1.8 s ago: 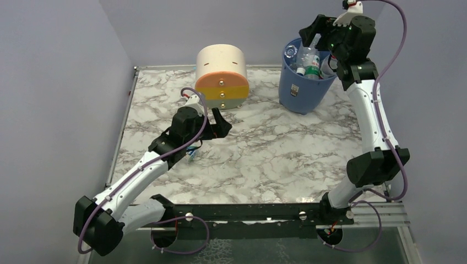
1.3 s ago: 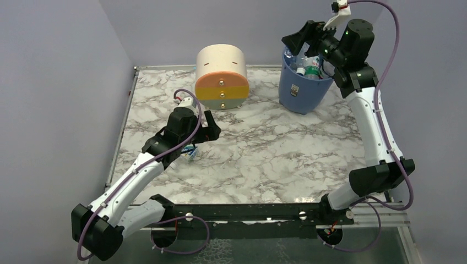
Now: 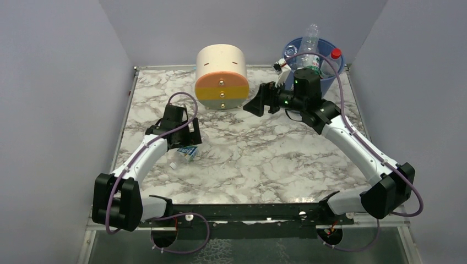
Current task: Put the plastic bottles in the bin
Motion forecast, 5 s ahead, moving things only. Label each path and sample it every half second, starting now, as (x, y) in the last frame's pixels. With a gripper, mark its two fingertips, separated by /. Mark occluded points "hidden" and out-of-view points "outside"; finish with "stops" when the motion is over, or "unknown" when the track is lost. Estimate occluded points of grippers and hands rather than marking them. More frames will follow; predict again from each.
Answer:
clear plastic bottle with blue-green label: (188, 152) (193, 155) (199, 157) (204, 158) (208, 158) (208, 158) (208, 158) (208, 158) (210, 159) (212, 160) (216, 157)
robot's left gripper: (181, 144)/(201, 141) (187, 147)/(206, 144) (195, 150)/(214, 149) (205, 150)/(224, 149) (208, 145)/(227, 142) (206, 141)/(225, 140) (200, 150)/(220, 150) (199, 154)/(219, 156) (202, 159)/(221, 161) (207, 161)/(223, 163) (213, 161)/(226, 163)
robot's right gripper: (244, 107)/(256, 101) (244, 111)/(256, 105) (244, 117)/(256, 111) (245, 119)/(257, 114) (245, 120)/(257, 114) (245, 121)/(258, 115) (245, 122)/(258, 116) stops

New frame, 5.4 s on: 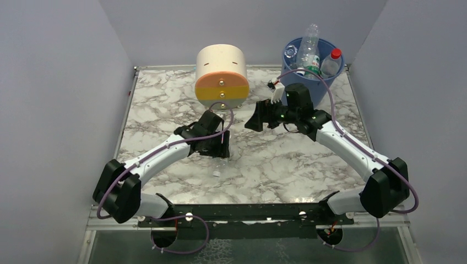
clear plastic bottle with blue-green label: (219, 153) (227, 145) (234, 141) (236, 141) (238, 141) (240, 141) (242, 142) (243, 142) (243, 139) (242, 133) (238, 128)
robot's left gripper: (216, 155)/(229, 156) (219, 148)/(232, 150) (227, 144)/(238, 146) (230, 142)/(241, 145) (232, 143)/(242, 146) (233, 145)/(244, 147) (231, 144)/(247, 148) (229, 140)/(246, 145) (224, 135)/(242, 140) (223, 131)/(241, 137) (223, 130)/(241, 136)
robot's right gripper: (245, 125)/(258, 120) (243, 122)/(257, 118) (239, 123)/(251, 121) (235, 123)/(246, 122) (235, 124)/(244, 124) (236, 125)/(243, 124) (236, 125)/(244, 125) (237, 125)/(244, 125) (237, 125)/(245, 125) (238, 118)/(246, 117) (235, 111)/(244, 109)

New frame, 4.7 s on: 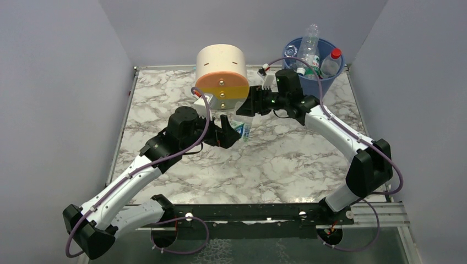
clear plastic bottle with blue-green label: (241, 130) (236, 127) (234, 120) (236, 103) (241, 86) (267, 50) (305, 21) (328, 16) (345, 13) (341, 25) (335, 35)
robot's left gripper: (223, 129)/(241, 135) (224, 130)/(241, 136) (227, 127)/(244, 132) (229, 124)/(246, 130) (228, 124)/(245, 129) (234, 118)/(251, 124) (244, 120)/(259, 126) stops
robot's right gripper: (237, 113)/(245, 111) (231, 112)/(240, 110) (230, 106)/(238, 104) (237, 88)/(246, 85) (241, 73)/(250, 70) (271, 29)/(284, 26) (317, 2)/(331, 5) outside/(355, 5) outside/(378, 6) (358, 1)/(372, 10) (345, 20)/(360, 27)

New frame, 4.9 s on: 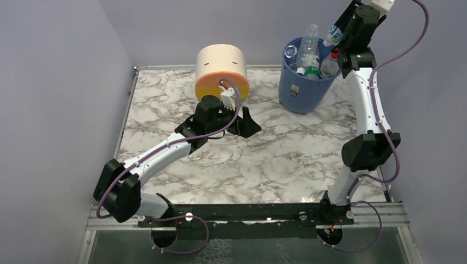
clear plastic bottle with blue-green label: (336, 33) (331, 41) (328, 46) (327, 47) (326, 48) (326, 50) stops
robot's left gripper: (247, 121)/(261, 128) (247, 122)/(261, 128) (247, 122)/(261, 128) (246, 122)/(261, 128) (246, 122)/(261, 129) (246, 122)/(261, 129) (246, 122)/(261, 129) (246, 121)/(260, 128) (239, 117)/(256, 123) (231, 108)/(250, 113) (205, 95)/(227, 100)
robot's right gripper: (349, 12)/(364, 21) (342, 26)/(356, 33) (338, 27)/(352, 33) (337, 27)/(352, 32) (334, 28)/(351, 32) (328, 28)/(348, 33) (326, 28)/(345, 34) (327, 22)/(352, 29) (334, 28)/(360, 36) (329, 61)/(354, 67) (309, 99)/(330, 103)

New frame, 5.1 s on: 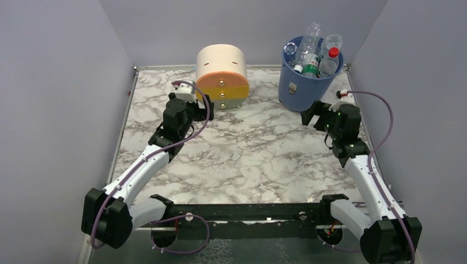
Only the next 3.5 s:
robot's left gripper: (192, 100)/(214, 103) (174, 118)/(195, 119) (167, 124)/(188, 126) (166, 122)/(186, 123) stops
robot's right gripper: (303, 112)/(322, 116) (305, 121)/(324, 125) (306, 121)/(325, 125) (302, 121)/(321, 123) (295, 123)/(314, 122) stops

